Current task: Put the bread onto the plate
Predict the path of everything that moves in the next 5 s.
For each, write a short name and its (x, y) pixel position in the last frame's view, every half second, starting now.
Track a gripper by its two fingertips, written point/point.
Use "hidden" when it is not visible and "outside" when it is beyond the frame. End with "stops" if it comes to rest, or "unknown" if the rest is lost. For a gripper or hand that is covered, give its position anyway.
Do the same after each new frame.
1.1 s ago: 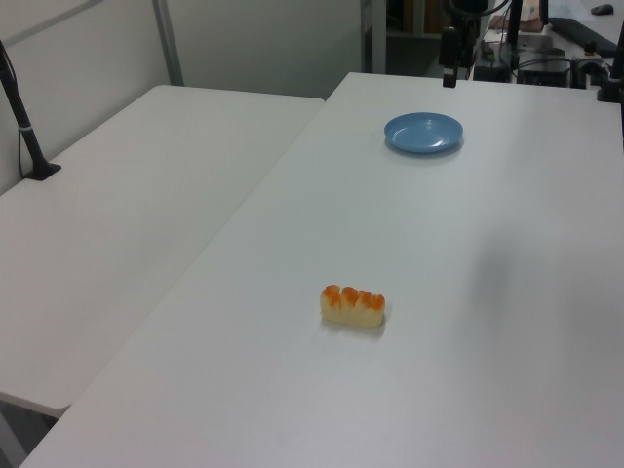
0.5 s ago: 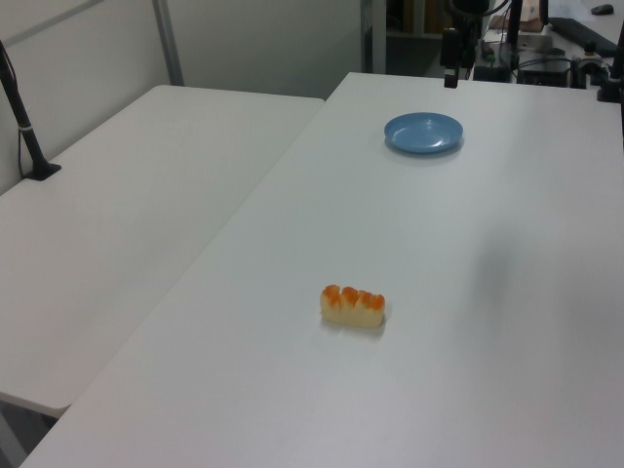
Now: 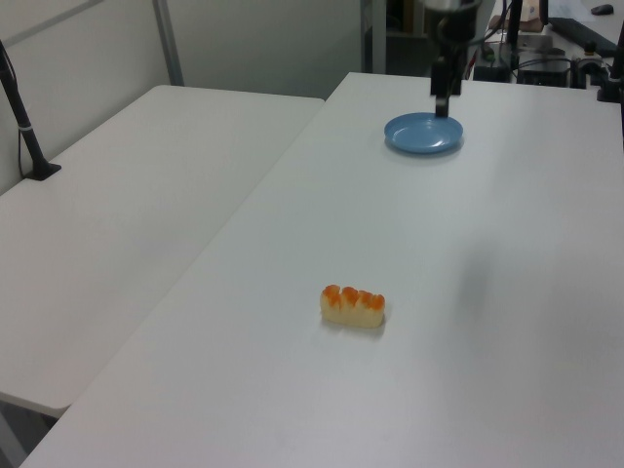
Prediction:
bread loaf: (352, 307) (352, 307) (352, 307) (351, 307) (348, 289) (358, 211) (393, 135) (411, 119) (417, 124) (417, 131) (417, 131)
gripper: (453, 98)/(441, 118) (409, 188)/(393, 212) (380, 272)/(362, 302) (366, 296)/(351, 330) (350, 300)/(343, 314) (362, 200)/(357, 211) (404, 127)/(399, 136) (416, 117)/(411, 127) (423, 118)/(416, 131) (421, 112)/(411, 132) (413, 81)/(396, 99)

